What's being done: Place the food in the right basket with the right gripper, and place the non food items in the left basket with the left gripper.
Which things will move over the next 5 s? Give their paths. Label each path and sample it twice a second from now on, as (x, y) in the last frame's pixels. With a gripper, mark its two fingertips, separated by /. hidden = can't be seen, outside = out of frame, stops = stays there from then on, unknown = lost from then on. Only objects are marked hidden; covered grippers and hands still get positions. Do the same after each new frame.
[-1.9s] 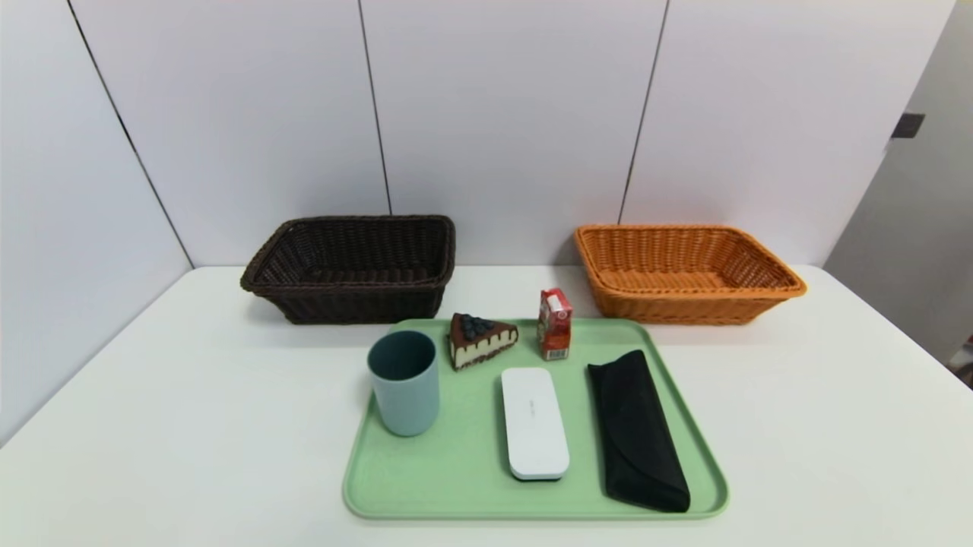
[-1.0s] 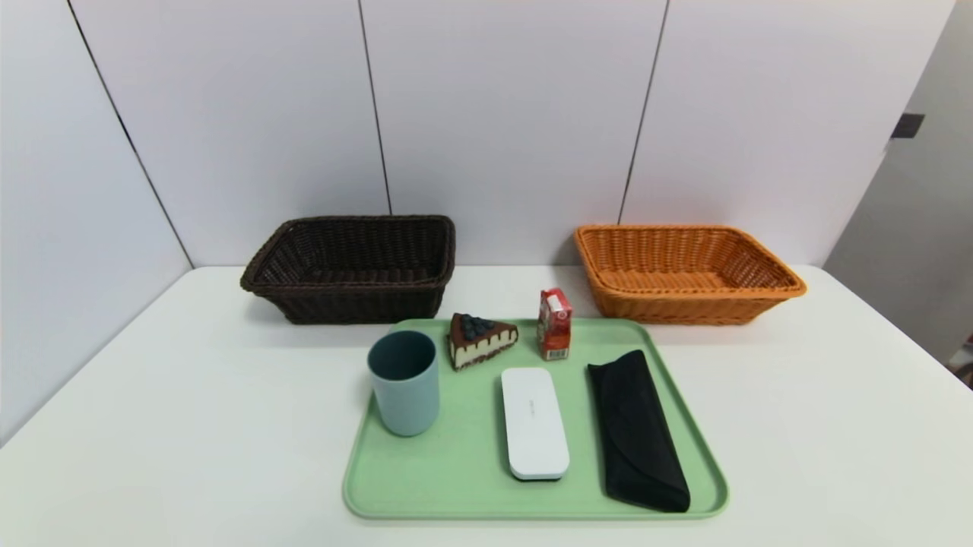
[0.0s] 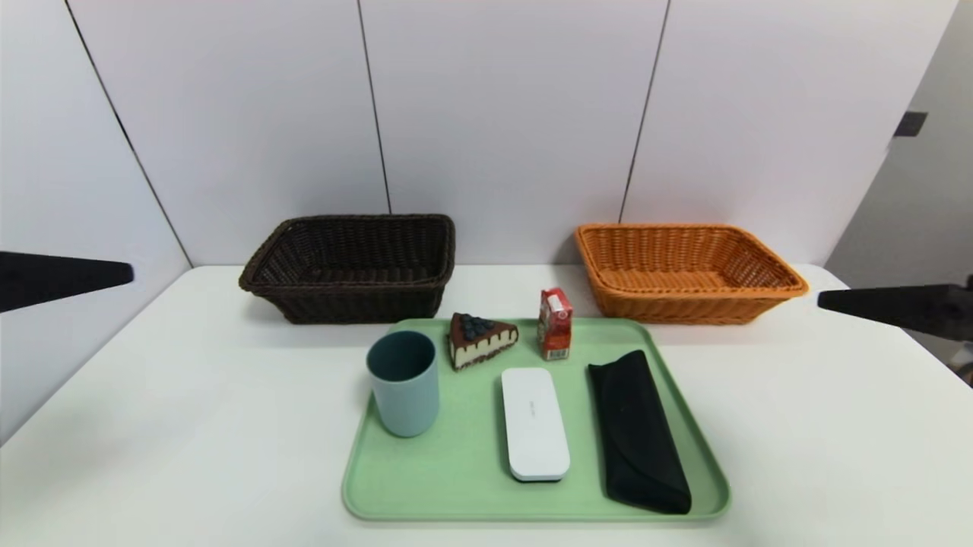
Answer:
red drink carton: (555, 324) (555, 324) (555, 324) (555, 324) (555, 324) (555, 324) (555, 324) (557, 325) (559, 314) (592, 280) (647, 235)
robot's left gripper: (8, 284)/(104, 270) (139, 271)/(230, 261) (184, 295)/(271, 289) (184, 315)/(271, 309) (172, 321)/(261, 315) (161, 333)/(251, 328) (155, 342)/(246, 337) (155, 343)/(245, 339) (153, 343)/(243, 338) (146, 346)/(238, 342) (141, 346)/(234, 342)
robot's right gripper: (843, 305)/(921, 317) (671, 307)/(758, 333) (587, 337)/(672, 359) (531, 322)/(610, 331) (526, 307)/(599, 317) (528, 313)/(596, 323) (527, 321)/(594, 331) (545, 325)/(574, 329) (553, 320)/(568, 322) (567, 249)/(583, 253) (677, 189)/(692, 195)

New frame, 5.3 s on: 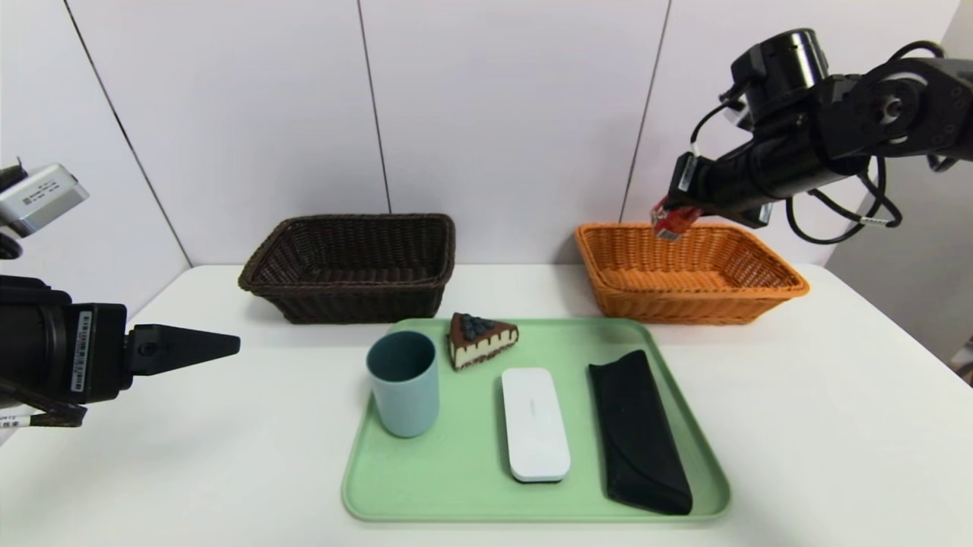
red drink carton: (677, 211) (656, 245) (646, 262) (645, 264) (646, 263) hidden hidden (646, 263) stops
robot's left gripper: (137, 346)/(229, 342) (130, 360)/(223, 358) (130, 369)/(223, 368) (130, 369)/(224, 368) (128, 374)/(221, 373) (121, 386)/(215, 386) (119, 396)/(213, 397) (117, 407)/(211, 410) (119, 409)/(213, 414) (121, 416)/(215, 423) (119, 427)/(213, 435)
robot's right gripper: (677, 203)/(692, 208) (654, 243)/(667, 247) (637, 264)/(652, 268) (622, 261)/(664, 271) (619, 196)/(677, 217) (567, 185)/(630, 232) (535, 248)/(586, 313) (518, 268)/(553, 337) (507, 275)/(535, 342) (498, 286)/(523, 351) (487, 292)/(514, 357)

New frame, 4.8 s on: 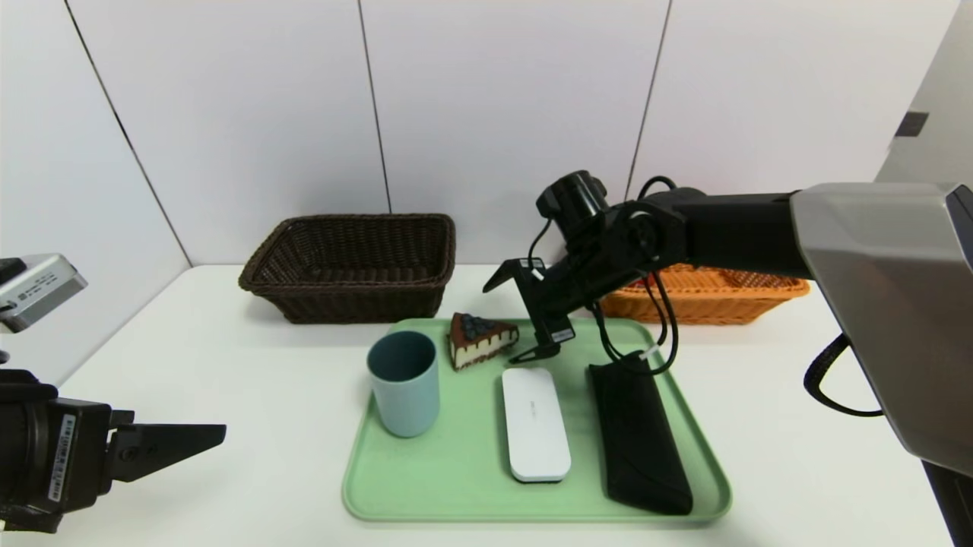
chocolate cake slice: (480, 340) (480, 340) (480, 340) (480, 340) (477, 339) (473, 337) (494, 317) (552, 268) (609, 220) (663, 198) (712, 207)
robot's right gripper: (490, 290)/(517, 355) (485, 292)/(511, 357) (481, 294)/(507, 359) (480, 300)/(505, 361) (488, 319)/(495, 337) (491, 324)/(493, 329) (491, 294)/(493, 299) (497, 227)/(500, 234) (582, 173)/(586, 179) (700, 173)/(706, 174) (746, 179)/(752, 180)

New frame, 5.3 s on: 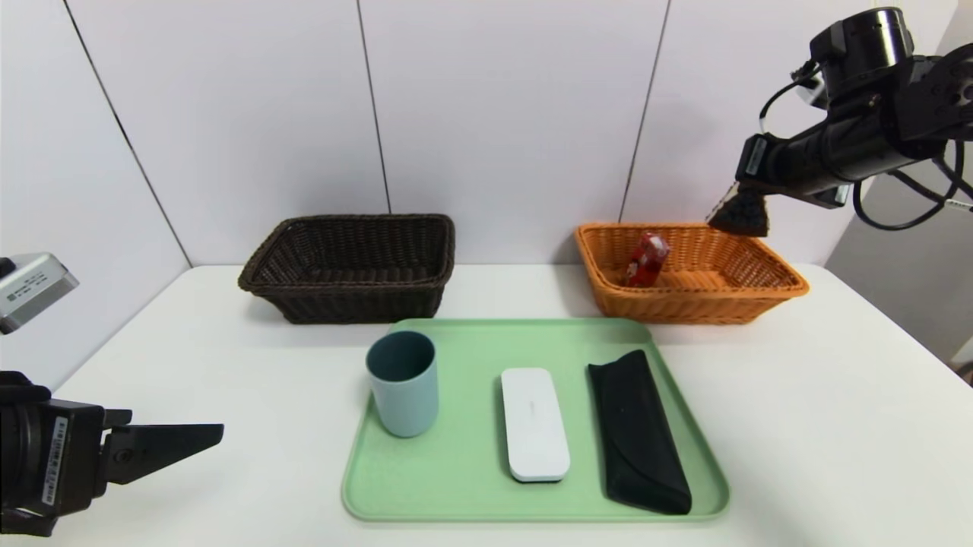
chocolate cake slice: (739, 211) (725, 240) (708, 259) (700, 269) (693, 274) (693, 275) (691, 279) stops
robot's left gripper: (118, 422)/(211, 430) (116, 422)/(210, 430) (116, 421)/(209, 429) (117, 421)/(210, 430) (121, 420)/(214, 428) (123, 419)/(216, 427) (122, 419)/(215, 427) (124, 417)/(216, 425) (130, 394)/(222, 399) (169, 395)/(254, 409) (243, 404)/(307, 435)
robot's right gripper: (748, 190)/(754, 192) (730, 221)/(736, 222) (716, 238)/(721, 240) (707, 250)/(712, 251) (699, 257)/(704, 259) (682, 250)/(721, 260) (683, 219)/(740, 229) (692, 180)/(761, 193) (674, 209)/(755, 239) (685, 247)/(779, 283) (703, 253)/(805, 280)

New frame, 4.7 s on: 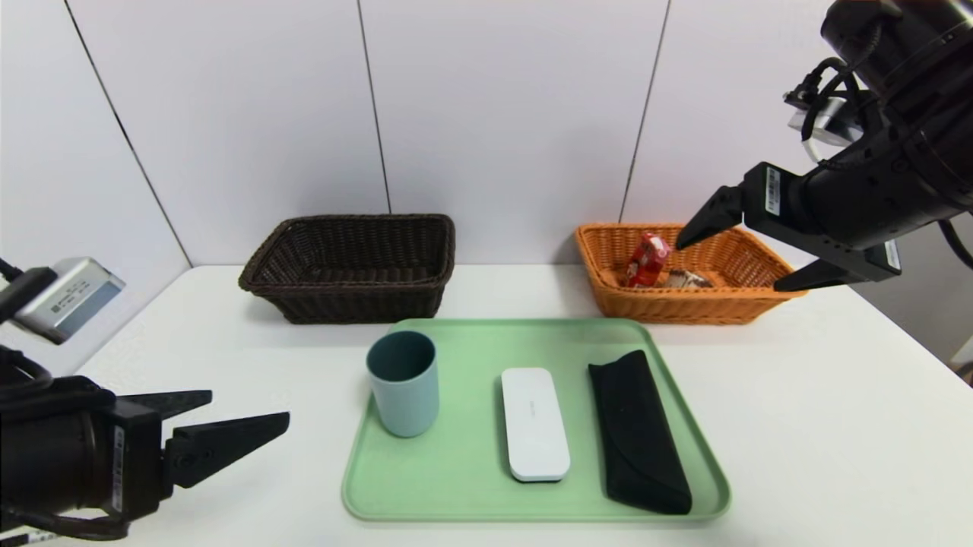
robot's left gripper: (205, 402)/(281, 419) (243, 397)/(306, 433) (241, 399)/(305, 452) (280, 416)/(332, 481) (334, 393)/(388, 445) (340, 402)/(397, 449) (347, 396)/(403, 440) (367, 368)/(423, 409) (386, 365)/(439, 406) (397, 365)/(448, 405) (408, 374)/(443, 402)
robot's right gripper: (688, 248)/(785, 284) (714, 257)/(817, 271) (720, 268)/(809, 237) (755, 280)/(851, 257) (787, 277)/(891, 263) (791, 280)/(895, 265) (790, 289)/(893, 274) (792, 295)/(895, 280) (793, 297)/(897, 282) (795, 301)/(899, 286) (796, 307)/(900, 292)

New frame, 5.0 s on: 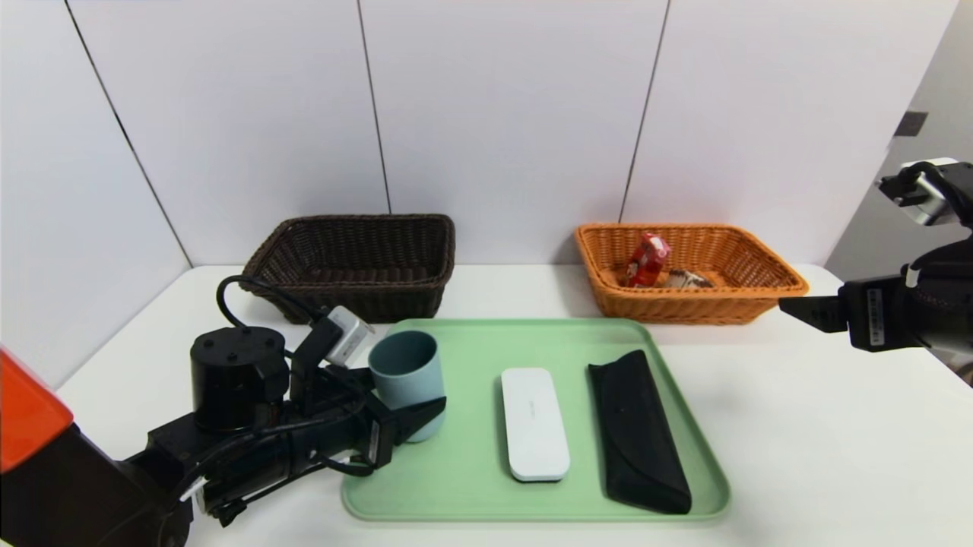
light blue cup: (407, 386) (401, 331) (395, 276) (366, 251) (334, 229) (305, 211) (316, 230) (321, 243) (322, 249) (324, 257) (324, 257)
robot's left gripper: (408, 374)/(443, 402) (408, 372)/(441, 398) (402, 285)/(440, 302) (297, 174)/(339, 176) (293, 187)/(332, 188) (300, 214)/(334, 215) (310, 230)/(343, 232) (316, 244)/(348, 246) (315, 248)/(351, 250) (305, 226)/(350, 228) (276, 169)/(337, 164)

